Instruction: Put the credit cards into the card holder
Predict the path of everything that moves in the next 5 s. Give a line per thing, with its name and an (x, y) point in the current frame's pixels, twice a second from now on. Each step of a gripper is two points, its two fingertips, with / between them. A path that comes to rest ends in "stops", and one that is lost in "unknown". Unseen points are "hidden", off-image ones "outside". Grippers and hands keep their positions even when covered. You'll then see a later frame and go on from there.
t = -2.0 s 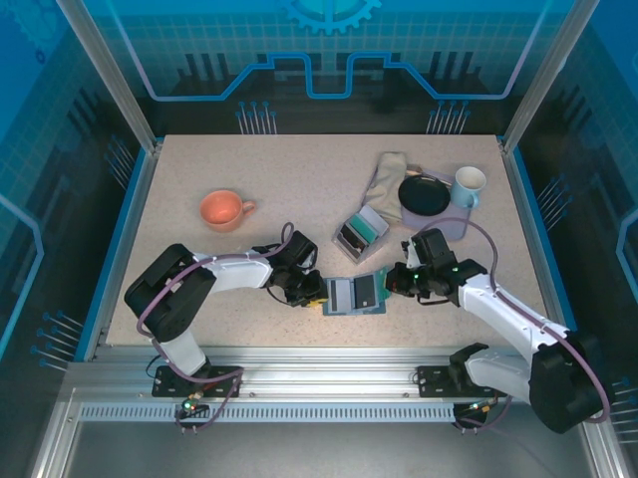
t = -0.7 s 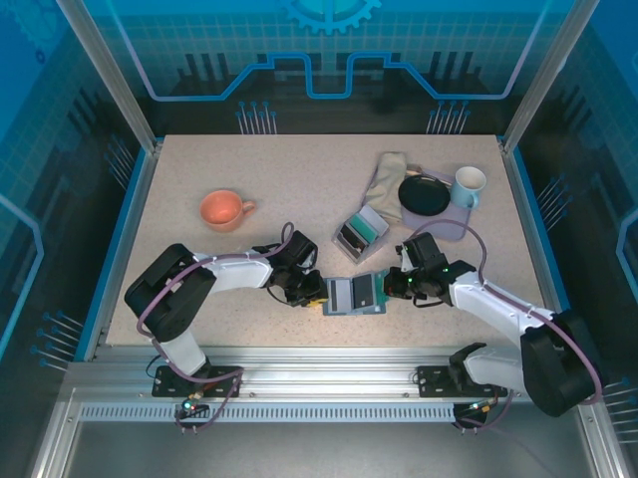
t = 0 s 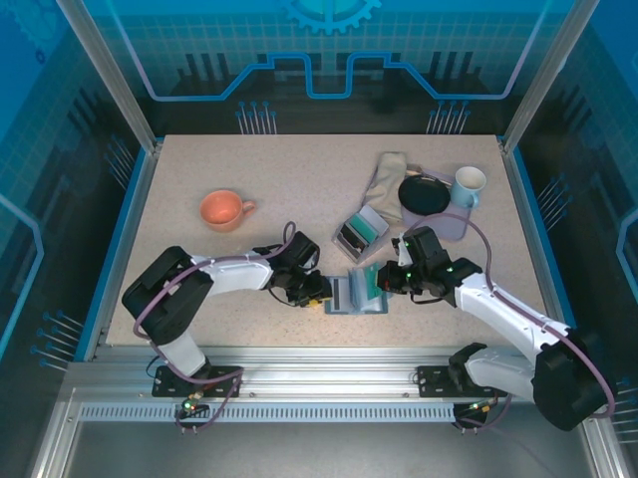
green credit card: (376, 281) (386, 280) (374, 281) (362, 288) (357, 289) (355, 290) (352, 292) (344, 295) stops
robot's left gripper: (320, 301)/(329, 298) (317, 287)/(330, 283) (316, 296)/(329, 292) (319, 299)/(327, 296) (320, 299)/(325, 298) (320, 299)/(324, 298) (320, 299)/(323, 298) (321, 299)/(323, 298) (321, 299)/(324, 298) (315, 292)/(323, 290) (313, 263)/(324, 257)
robot's right gripper: (378, 281)/(378, 281) (387, 281)/(387, 281) (378, 281)/(378, 281) (366, 287)/(366, 287) (365, 291)/(365, 291) (362, 293)/(362, 293) (362, 298)/(362, 298) (352, 296)/(352, 296) (348, 294)/(351, 295) (358, 250)/(371, 249) (347, 236)/(357, 231)

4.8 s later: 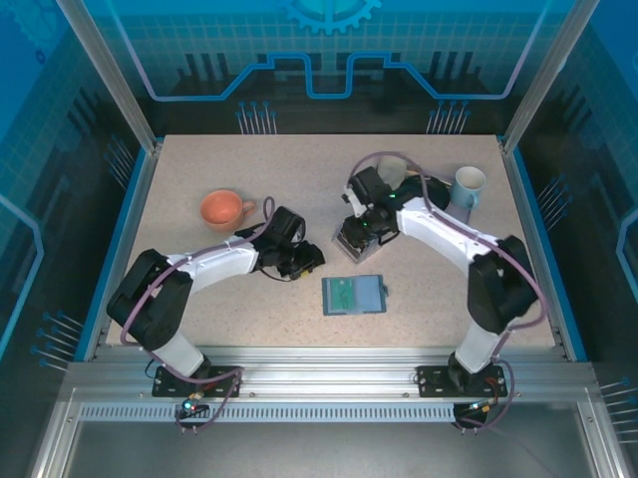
black credit card: (352, 238) (352, 238) (350, 240) (349, 239) (349, 237) (349, 232) (351, 227) (353, 223) (355, 220) (351, 227) (346, 257)
robot's left gripper: (311, 271)/(321, 265) (315, 263)/(325, 256) (314, 264)/(324, 256) (312, 266)/(323, 257) (312, 265)/(323, 257) (312, 265)/(323, 257) (314, 257)/(327, 247) (337, 235)/(346, 222) (347, 222)/(350, 215) (349, 220)/(349, 219) (345, 275)/(345, 275)
robot's right gripper: (352, 236)/(362, 232) (349, 237)/(358, 230) (351, 240)/(360, 232) (353, 235)/(360, 228) (356, 230)/(360, 227) (356, 228)/(357, 227) (362, 226)/(362, 226) (370, 219)/(370, 219) (367, 216)/(367, 216) (369, 223)/(369, 223) (371, 287)/(395, 289)

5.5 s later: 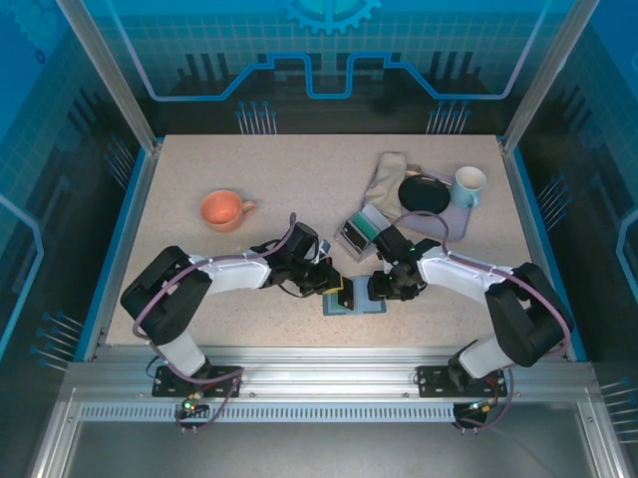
black credit card: (344, 293) (346, 293) (340, 292) (339, 291) (338, 290) (337, 290) (349, 287) (355, 286) (357, 289) (362, 290) (367, 290)
robot's left gripper: (341, 287)/(341, 287) (342, 288)/(342, 288) (336, 287)/(336, 287) (331, 290)/(331, 290) (329, 291)/(329, 291) (334, 285)/(334, 285) (345, 282)/(345, 282) (351, 282)/(351, 282) (351, 287)/(352, 287) (359, 287)/(359, 286) (360, 287)/(364, 285)
robot's right gripper: (375, 296)/(393, 295) (381, 294)/(389, 294) (371, 278)/(378, 278) (367, 295)/(370, 295) (376, 293)/(381, 293) (379, 284)/(392, 284) (379, 286)/(398, 288) (384, 288)/(397, 289) stops

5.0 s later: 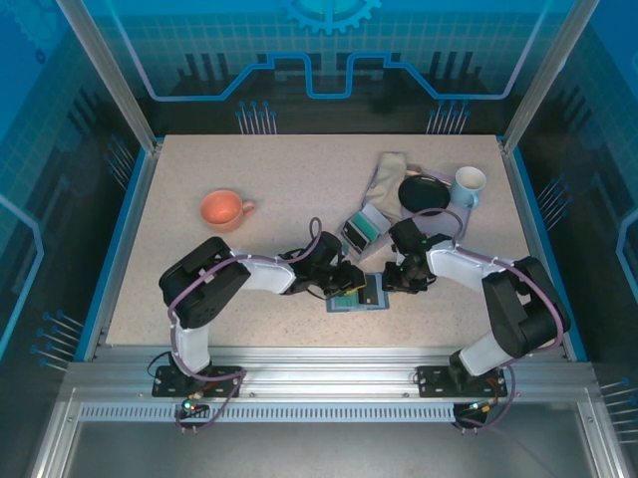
green credit card: (346, 292) (346, 293) (346, 293) (339, 294) (338, 295) stops
white credit card with black stripe: (374, 219) (374, 219) (374, 219) (374, 219) (374, 219) (374, 219) (374, 219) (376, 222) (372, 233) stops
robot's left gripper: (360, 287)/(364, 285) (360, 288)/(365, 286) (363, 288)/(376, 284) (351, 291)/(369, 287) (347, 290)/(363, 287) (338, 295)/(352, 292) (325, 269)/(343, 262) (321, 260)/(338, 251) (319, 257)/(335, 248) (331, 246)/(343, 239) (333, 250)/(342, 244)
robot's right gripper: (387, 288)/(397, 290) (389, 289)/(396, 290) (389, 288)/(396, 290) (379, 291)/(388, 292) (378, 291)/(386, 293) (378, 278)/(388, 280) (376, 221)/(399, 225) (360, 219)/(381, 224) (362, 233)/(383, 236) (368, 228)/(391, 224) (370, 231)/(392, 224)

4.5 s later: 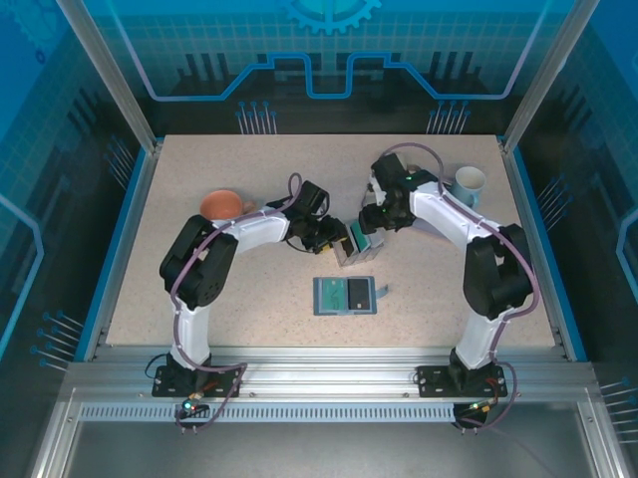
robot's right gripper: (368, 228)/(391, 224) (370, 231)/(392, 224) (370, 230)/(389, 222) (372, 230)/(389, 223) (374, 229)/(388, 223) (377, 227)/(385, 223) (377, 225)/(380, 223) (376, 220)/(376, 220) (367, 225)/(380, 222) stops

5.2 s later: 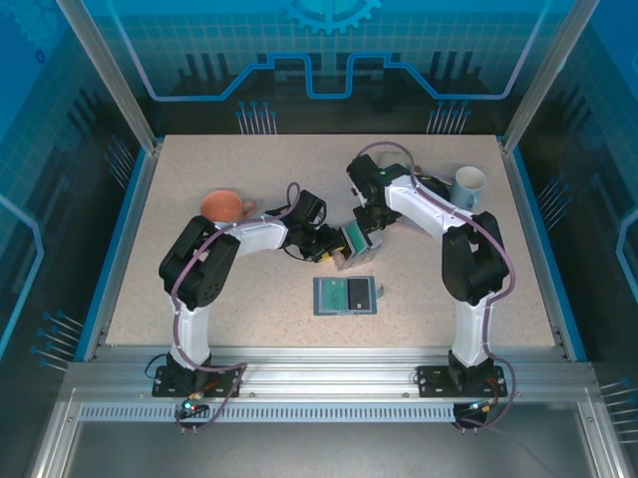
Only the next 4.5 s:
black credit card: (358, 294) (358, 294) (358, 294) (358, 294) (357, 293) (357, 293) (356, 293) (347, 294) (338, 295) (329, 297)
white credit card with black stripe: (368, 234) (368, 233) (370, 227) (376, 254) (375, 268) (373, 277) (371, 286) (362, 288) (354, 290) (345, 292)
robot's left gripper: (330, 255)/(340, 249) (331, 255)/(340, 249) (329, 255)/(341, 248) (319, 257)/(333, 249) (309, 285)/(323, 277) (311, 291)/(323, 285) (311, 295)/(321, 291) (310, 296)/(321, 290) (305, 292)/(320, 285) (309, 298)/(320, 293)
robot's right gripper: (370, 228)/(380, 223) (372, 225)/(374, 224) (371, 219)/(371, 219) (379, 250)/(379, 250) (382, 282)/(382, 282) (379, 286)/(379, 286) (372, 284)/(372, 284) (354, 286)/(354, 286) (358, 283)/(358, 283) (352, 289)/(352, 289)

